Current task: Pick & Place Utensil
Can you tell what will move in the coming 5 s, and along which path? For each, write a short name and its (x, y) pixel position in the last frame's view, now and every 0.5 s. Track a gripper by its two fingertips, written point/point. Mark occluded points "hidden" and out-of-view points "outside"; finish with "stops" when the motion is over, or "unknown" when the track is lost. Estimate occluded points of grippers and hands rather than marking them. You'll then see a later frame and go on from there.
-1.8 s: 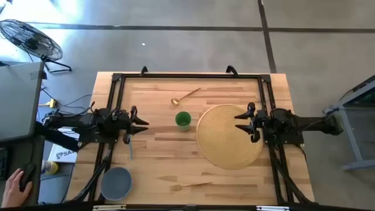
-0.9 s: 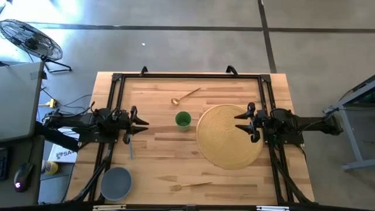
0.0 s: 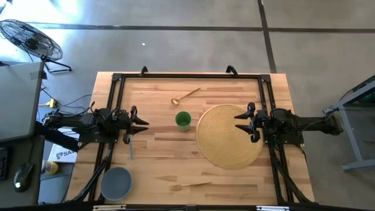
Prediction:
robot's left gripper: (149, 125)/(148, 129) (149, 125)/(148, 129) (147, 121)/(147, 125) (147, 122)/(146, 125) (147, 120)/(146, 124) (146, 115)/(146, 119) stops
robot's right gripper: (235, 125)/(234, 118) (235, 125)/(234, 118) (235, 125)/(234, 118) (239, 117)/(238, 110) (239, 104)/(240, 98) (222, 112)/(224, 105) (203, 128)/(204, 120) (196, 130)/(199, 119) (189, 130)/(192, 117) (183, 130)/(186, 117) (174, 130)/(176, 116)

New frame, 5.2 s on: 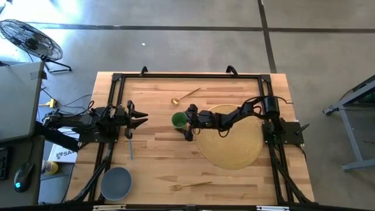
green cup: (180, 121) (181, 120) (203, 115) (225, 110) (238, 107) (246, 108) (249, 108) stops
robot's right gripper: (174, 129)/(177, 115) (176, 126)/(180, 113) (198, 116)/(207, 106) (222, 110)/(233, 103) (229, 108)/(240, 102) (238, 108)/(249, 103) (242, 109)/(253, 104) (241, 111)/(252, 105) (242, 108)/(253, 103) (242, 110)/(253, 104) (241, 114)/(252, 108)

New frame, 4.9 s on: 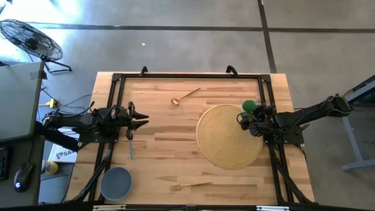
robot's right gripper: (241, 114)/(252, 108) (242, 119)/(253, 113) (243, 121)/(253, 116) (244, 122)/(254, 117) (243, 125)/(252, 120) (247, 123)/(257, 120) (240, 117)/(250, 112) (238, 120)/(247, 116) (239, 117)/(243, 115) (241, 116)/(242, 116) (245, 115)/(246, 115)

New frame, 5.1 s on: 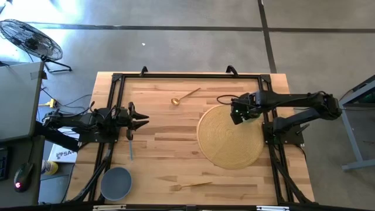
robot's left gripper: (149, 118)/(149, 122) (149, 118)/(149, 122) (149, 118)/(149, 122) (149, 118)/(149, 122) (149, 118)/(149, 122) (149, 118)/(149, 122) (149, 118)/(149, 122) (149, 118)/(149, 122) (149, 118)/(148, 122) (143, 134)/(140, 138) (144, 153)/(141, 157)
robot's right gripper: (246, 114)/(246, 114) (248, 114)/(249, 114) (246, 113)/(248, 113) (248, 113)/(249, 112) (247, 114)/(251, 112) (243, 111)/(248, 109) (215, 117)/(218, 113) (189, 149)/(190, 144) (177, 159)/(177, 154) (174, 155)/(174, 150) (174, 153)/(174, 148)

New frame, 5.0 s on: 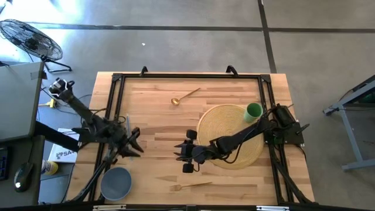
blue bowl: (116, 183) (116, 183) (116, 183) (116, 183) (116, 183) (116, 183) (116, 183) (116, 183) (117, 183) (122, 182) (127, 181)
robot's left gripper: (144, 153)/(141, 157) (149, 183)/(147, 187) (137, 188)/(138, 192) (133, 188)/(135, 192) (127, 191)/(129, 194) (127, 193)/(130, 196) (129, 193)/(130, 195) (129, 194)/(129, 194) (127, 192)/(127, 192) (126, 191)/(126, 192) (130, 195)/(130, 195)
robot's right gripper: (174, 153)/(174, 148) (176, 155)/(176, 150) (181, 161)/(181, 155) (183, 164)/(183, 159) stops

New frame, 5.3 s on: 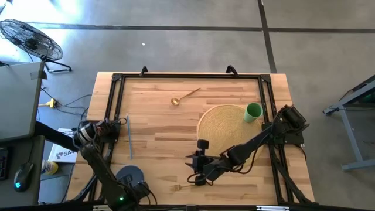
blue bowl: (129, 180) (138, 177) (155, 164) (179, 146) (190, 133) stops
robot's left gripper: (136, 196)/(136, 196) (140, 195)/(140, 195) (154, 182)/(154, 182) (177, 161)/(177, 161) (185, 146)/(185, 146) (183, 140)/(183, 140) (183, 140)/(181, 143) (177, 137)/(175, 141) (166, 132)/(166, 136) (164, 129)/(164, 133) (165, 128)/(164, 133)
robot's right gripper: (186, 163)/(186, 158) (186, 164)/(187, 159) (193, 167)/(194, 163) (205, 170)/(205, 170) (211, 175)/(211, 175) (208, 173)/(209, 173) (205, 169)/(205, 164) (198, 157)/(199, 151) (188, 148)/(189, 141) stops

